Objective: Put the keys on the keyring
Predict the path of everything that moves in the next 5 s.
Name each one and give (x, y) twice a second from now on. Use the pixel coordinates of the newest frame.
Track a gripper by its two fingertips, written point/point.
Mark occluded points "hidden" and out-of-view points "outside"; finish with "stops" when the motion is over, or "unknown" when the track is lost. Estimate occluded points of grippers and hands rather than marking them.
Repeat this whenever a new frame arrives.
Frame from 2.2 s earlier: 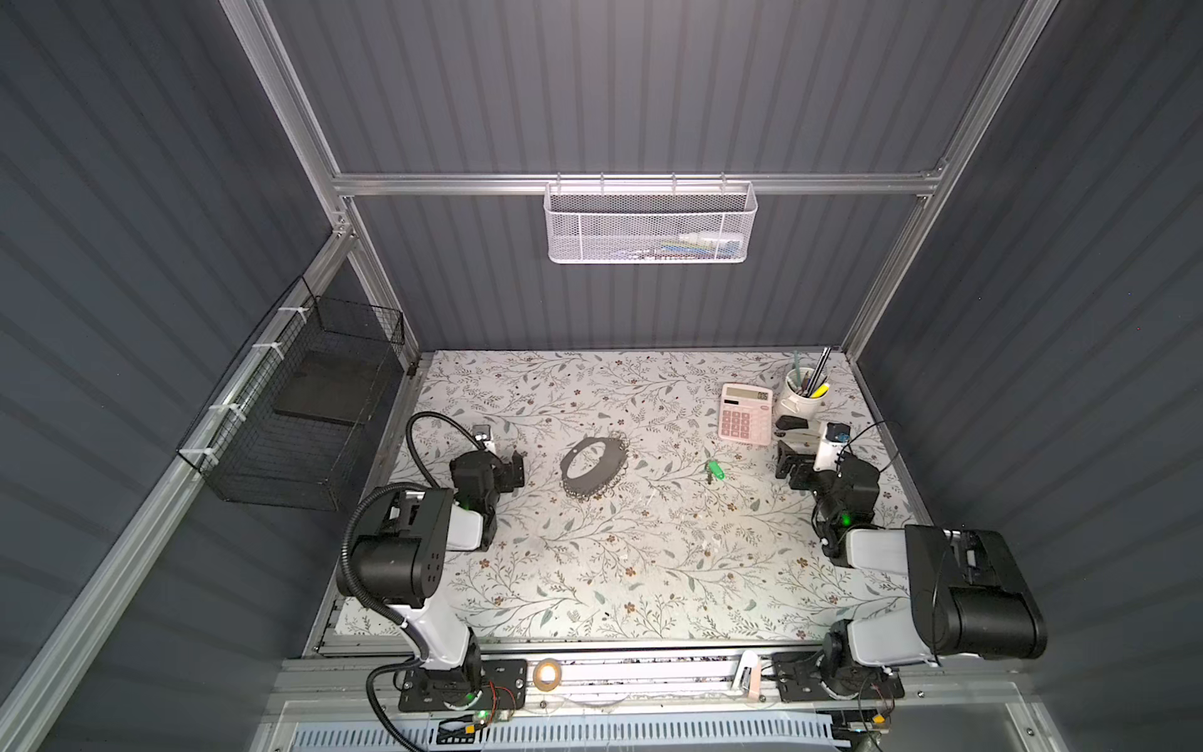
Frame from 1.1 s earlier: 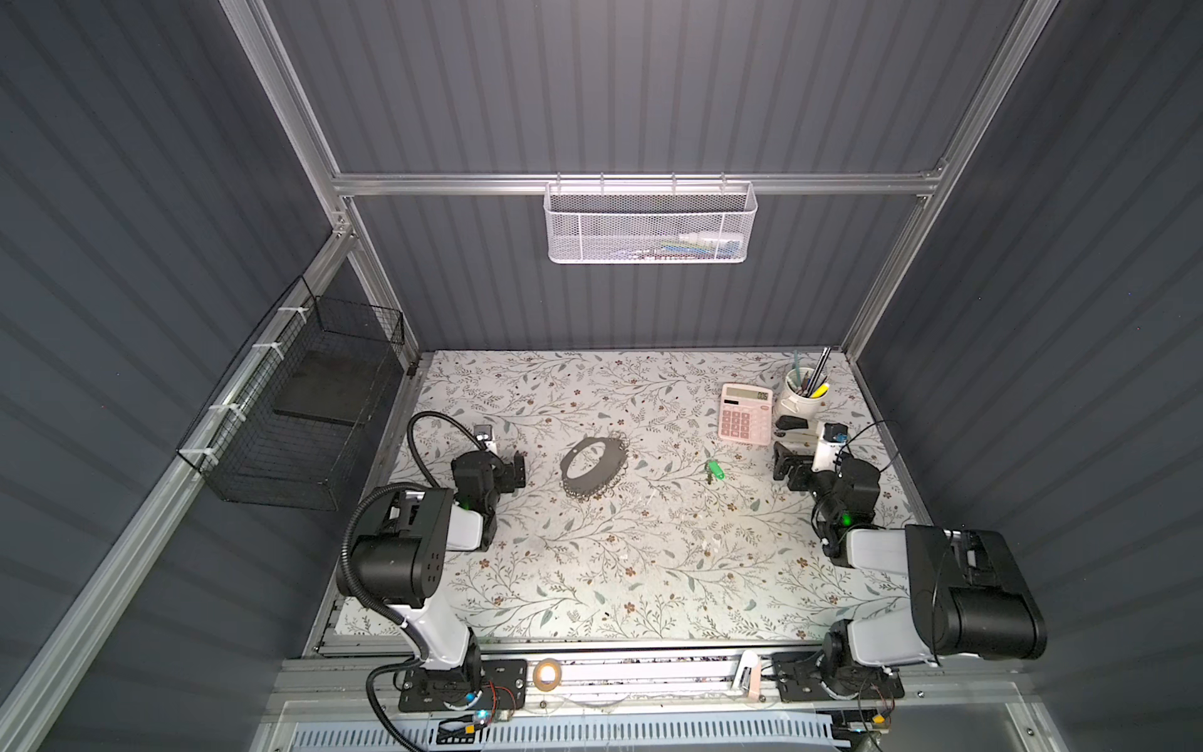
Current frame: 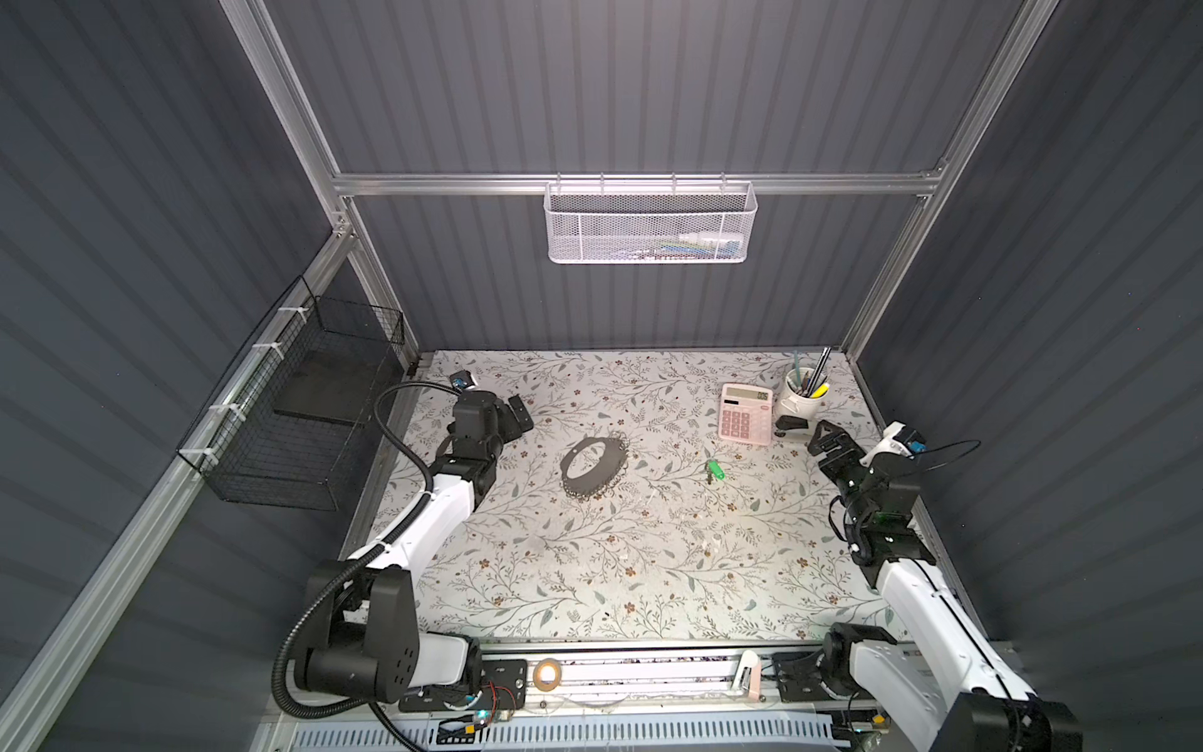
gray metal keyring plate: (594, 464) (594, 464) (594, 464) (594, 464) (594, 464) (594, 464) (601, 468) (617, 488) (625, 516) (624, 534) (624, 535)
robot's left gripper: (479, 418)/(520, 401) (585, 434)/(607, 437) (602, 440)/(613, 452) (610, 429)/(617, 438) (613, 429)/(618, 435) (613, 434)/(617, 439) (625, 444)/(625, 444) (650, 489)/(650, 489) (656, 531)/(656, 531) (655, 546)/(661, 557) (656, 515)/(665, 531)
robot's right gripper: (821, 423)/(850, 452) (713, 449)/(746, 461) (691, 461)/(726, 467) (690, 462)/(724, 467) (688, 464)/(722, 469) (688, 464)/(722, 470) (687, 465)/(721, 470) (690, 460)/(724, 465) stops

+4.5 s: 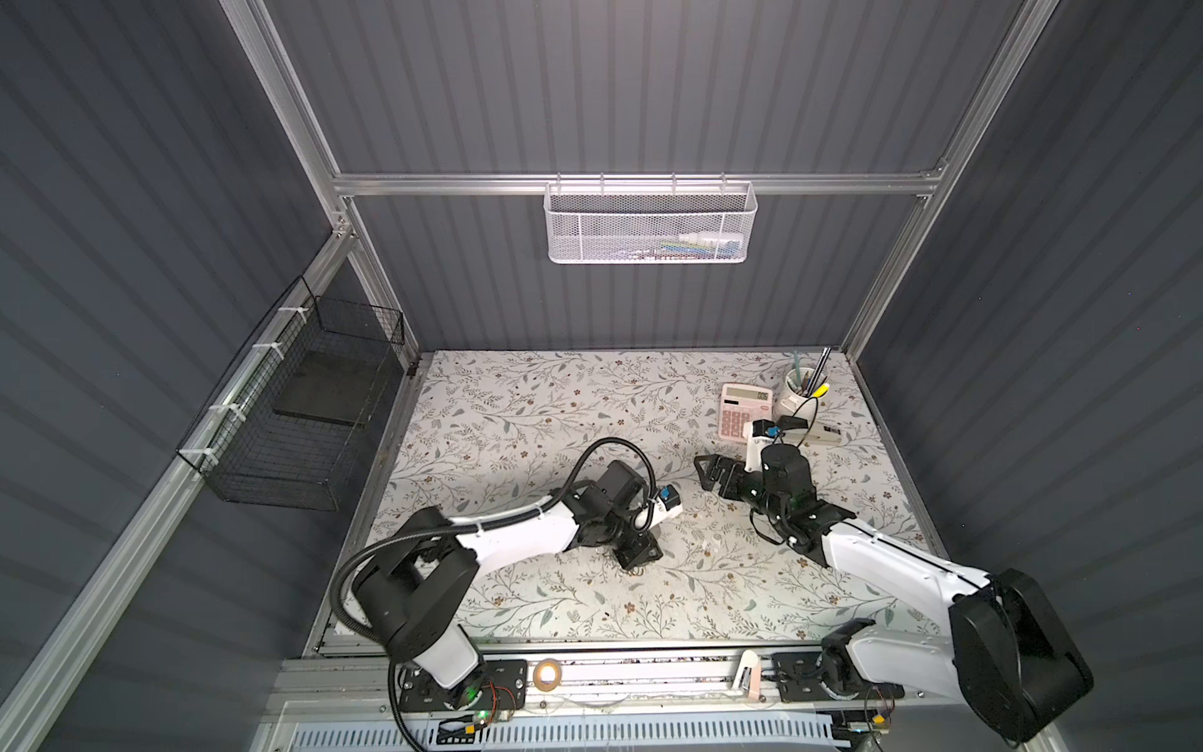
gray metal keyring plate: (624, 534) (624, 535) (624, 536) (624, 536) (624, 536) (630, 533) (646, 525) (661, 518) (662, 509) (646, 534) (638, 553)
robot's left gripper: (655, 546)/(661, 557) (656, 515)/(665, 531) (646, 531)/(651, 546) (649, 537)/(652, 549) (651, 542)/(653, 549) (653, 548)/(653, 548) (653, 525)/(653, 525) (664, 492)/(664, 492) (675, 486)/(675, 486) (659, 487)/(659, 487) (620, 478)/(639, 488)

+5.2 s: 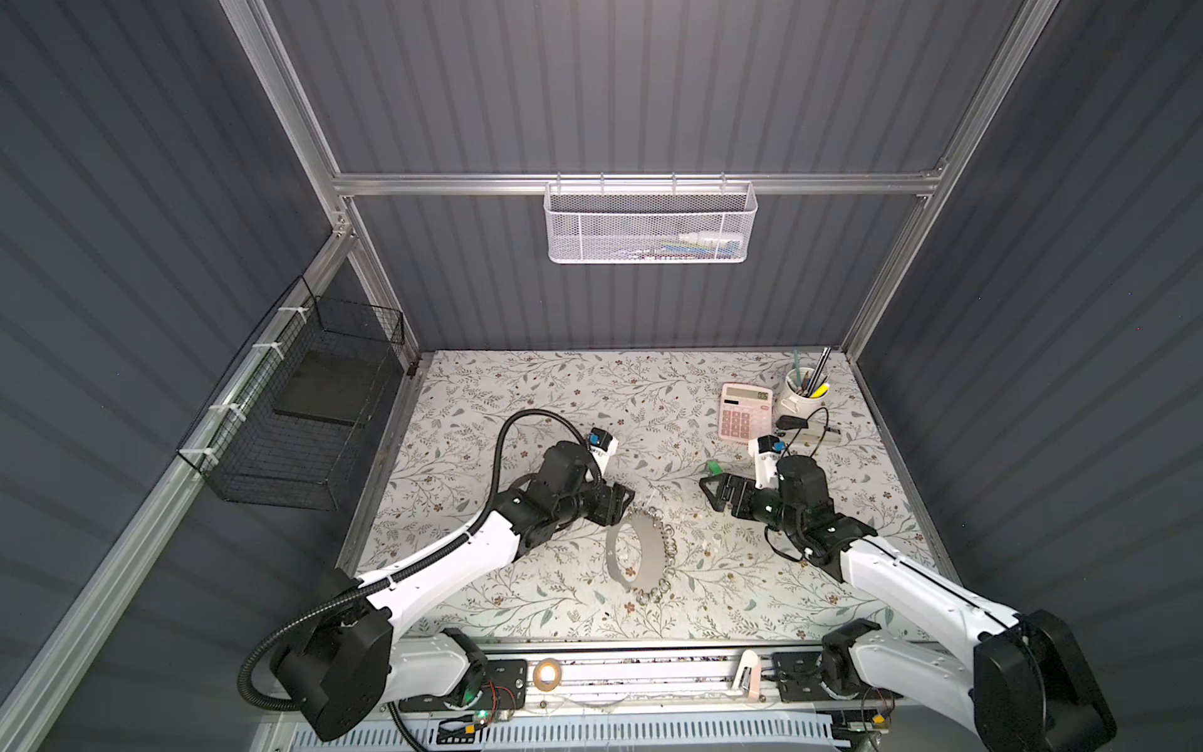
gray metal keyring plate: (639, 553) (639, 553) (639, 553) (637, 553) (640, 534) (654, 511) (673, 495) (630, 528) stops
robot's left gripper: (606, 485)/(632, 495) (620, 504)/(636, 508) (621, 508)/(632, 510) (626, 512)/(628, 512) (637, 492)/(637, 492) (655, 474)/(656, 474) (679, 471)/(679, 472) (651, 523)/(651, 523) (651, 538)/(651, 538) (654, 542)/(656, 544) (652, 504)/(664, 513)
robot's right gripper: (702, 483)/(735, 489) (697, 491)/(731, 497) (699, 489)/(732, 495) (700, 488)/(734, 493) (703, 488)/(736, 493) (708, 465)/(742, 468) (716, 448)/(748, 453) (710, 469)/(741, 475) (708, 476)/(739, 482) (711, 482)/(743, 489) (706, 487)/(739, 493)

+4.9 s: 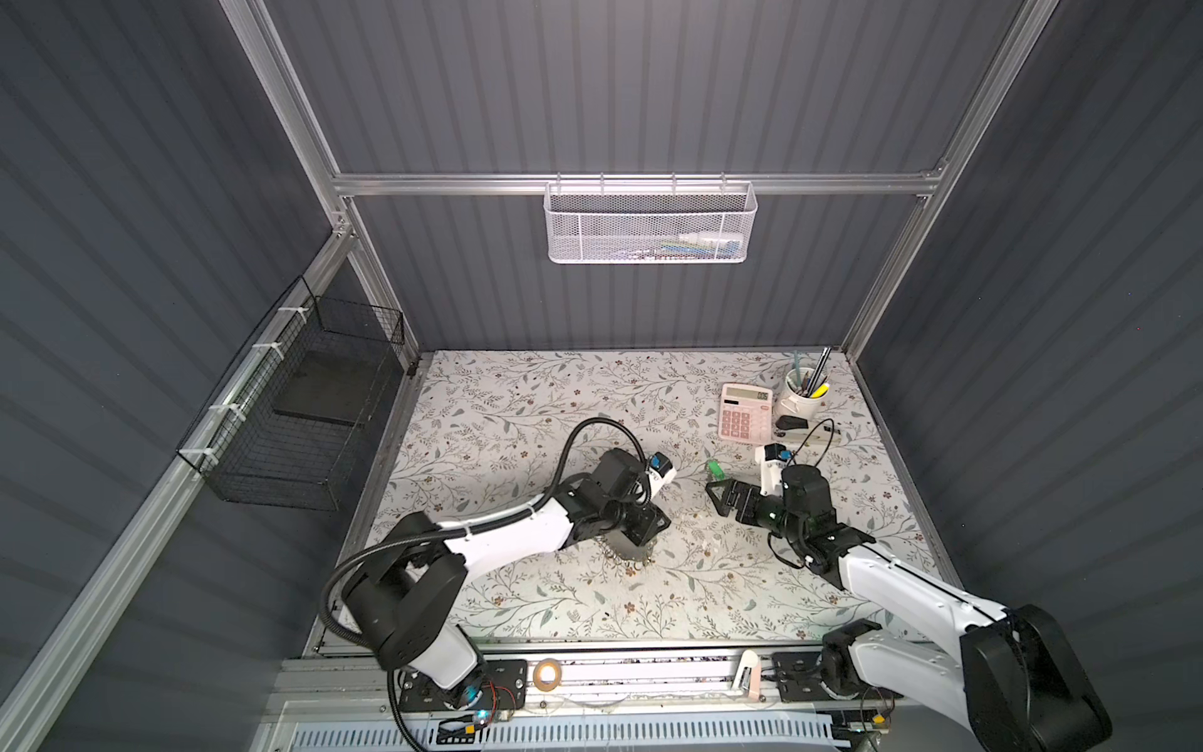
gray metal keyring plate: (626, 528) (626, 526) (625, 525) (622, 525) (622, 525) (622, 525) (623, 525) (624, 525) (624, 525) (619, 518) (610, 502)
robot's left gripper: (656, 513)/(667, 522) (577, 464)/(618, 484) (541, 479)/(587, 502) (539, 481)/(585, 506) (538, 481)/(584, 506) (539, 481)/(584, 507) (541, 482)/(586, 508) (542, 483)/(587, 509) (544, 484)/(588, 511) (552, 488)/(595, 515) (558, 489)/(601, 513)
robot's right gripper: (708, 487)/(741, 494) (678, 498)/(716, 495) (662, 528)/(689, 510) (656, 547)/(671, 528) (647, 541)/(660, 521) (647, 541)/(656, 527) (654, 548)/(660, 539) (651, 546)/(656, 538) (652, 545)/(656, 541) (649, 535)/(650, 534) (633, 508)/(634, 507)

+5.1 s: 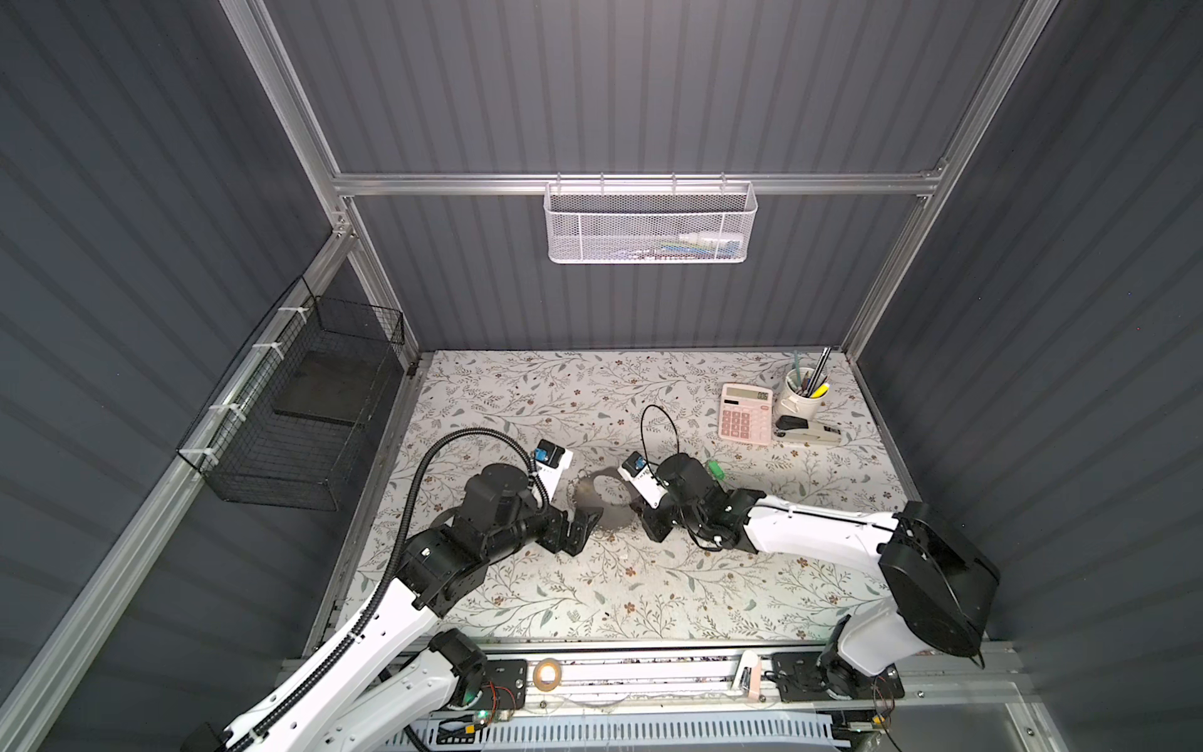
gray metal keyring plate: (609, 500) (640, 503) (656, 483) (653, 485) (662, 499) (654, 481) (658, 502) stops
robot's left gripper: (558, 488)/(601, 512) (562, 474)/(606, 491) (596, 462)/(632, 480) (610, 442)/(627, 461) (632, 455)/(637, 467) (650, 465)/(650, 472) stops
robot's right gripper: (632, 505)/(633, 504) (628, 479)/(629, 479) (656, 449)/(657, 448) (664, 454)/(664, 453) (665, 461)/(665, 460) (664, 462)/(664, 461) (663, 464)/(663, 463) (665, 463)/(665, 463) (669, 468)/(670, 461) (679, 475)/(681, 460) (675, 483)/(678, 468)

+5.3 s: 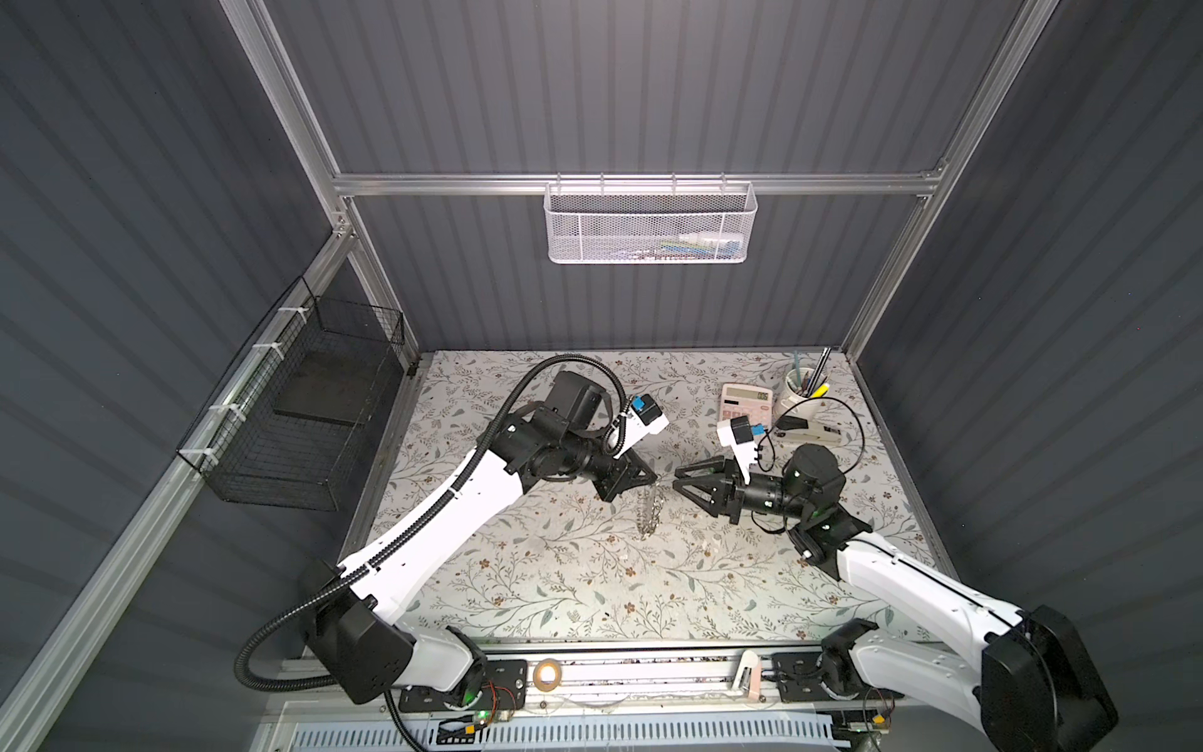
gray metal keyring plate: (649, 506) (659, 515) (667, 523) (658, 519) stops
robot's left gripper: (655, 479)/(655, 479) (661, 487)/(661, 487) (665, 490)/(665, 490) (665, 493)/(665, 493) (666, 487)/(667, 490) (629, 458)/(637, 467) (640, 483)/(648, 493) (665, 491)/(669, 499) (666, 489)/(666, 490) (665, 488)/(665, 488) (661, 479)/(661, 479)

